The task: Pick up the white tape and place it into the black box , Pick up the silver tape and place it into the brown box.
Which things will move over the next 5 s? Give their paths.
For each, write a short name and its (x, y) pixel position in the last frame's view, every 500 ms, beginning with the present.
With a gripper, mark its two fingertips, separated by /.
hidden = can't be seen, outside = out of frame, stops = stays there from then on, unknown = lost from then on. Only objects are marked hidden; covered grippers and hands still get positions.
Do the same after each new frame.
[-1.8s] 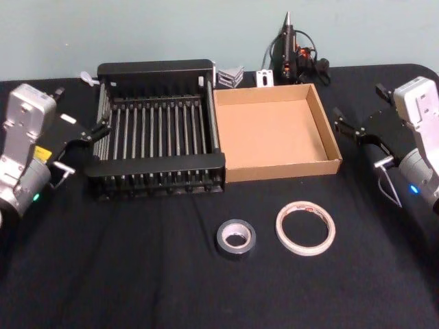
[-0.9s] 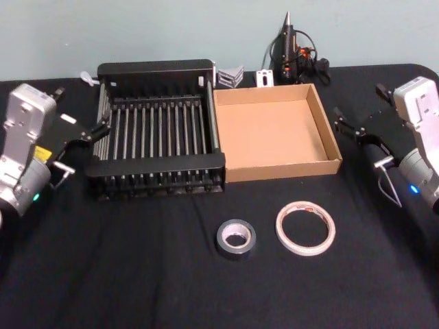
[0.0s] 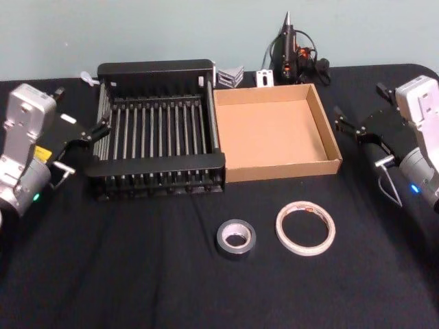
right gripper: (336, 110)/(378, 86) (334, 109)/(376, 87) (331, 127)/(374, 106) (332, 175)/(372, 152) (326, 204)/(363, 180) (318, 227)/(354, 202) (309, 227)/(343, 202) (305, 226)/(339, 202) (304, 229)/(338, 203) (304, 230)/(337, 205) (306, 227)/(332, 207)

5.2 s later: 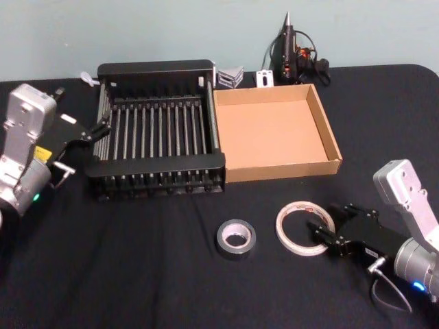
white tape roll: (305, 228) (308, 235) (308, 235) (309, 213) (304, 170) (267, 127) (222, 86) (176, 81) (163, 102) (162, 108) (168, 128)
right gripper: (309, 224)/(329, 208) (316, 220)/(324, 213) (318, 218)/(322, 213) (320, 194)/(325, 188) (315, 151)/(320, 145) (279, 109)/(283, 103) (235, 68)/(239, 62) (188, 62)/(192, 57) (173, 84)/(176, 78) (168, 88)/(175, 81) (160, 94)/(181, 73)

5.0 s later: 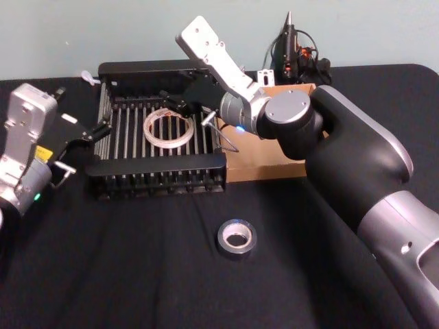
right gripper: (160, 94)/(181, 73) (156, 100)/(187, 67) (158, 95)/(189, 65) (177, 81)/(210, 53) (223, 92)/(259, 63) (244, 133)/(279, 101) (240, 182)/(272, 146) (236, 222)/(265, 183) (231, 227)/(258, 190) (229, 229)/(254, 193) (227, 229)/(251, 195)

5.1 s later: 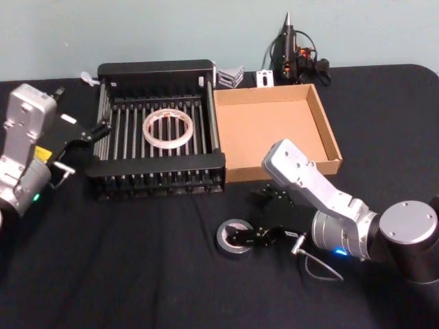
silver tape roll: (236, 239) (239, 232) (239, 228) (239, 223) (246, 195) (262, 144) (278, 90) (273, 95) (270, 106) (267, 115) (268, 117)
right gripper: (227, 229)/(250, 195) (231, 223)/(248, 203) (238, 216)/(244, 209) (239, 210)/(244, 202) (246, 181)/(253, 173) (265, 131)/(272, 122) (283, 80)/(291, 72) (278, 84)/(286, 77) (274, 94)/(283, 87) (269, 103)/(282, 94) (262, 105)/(290, 90)

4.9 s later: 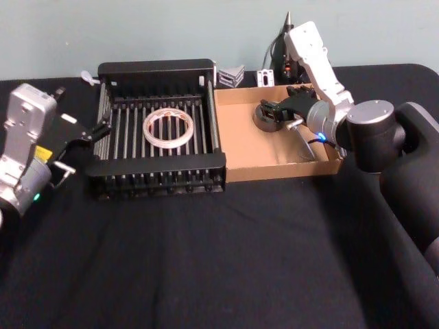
right gripper: (262, 105)/(288, 90) (261, 107)/(296, 88) (262, 105)/(298, 85) (265, 101)/(302, 78) (267, 124)/(303, 96) (267, 157)/(301, 125) (265, 184)/(298, 152) (264, 206)/(295, 173) stops

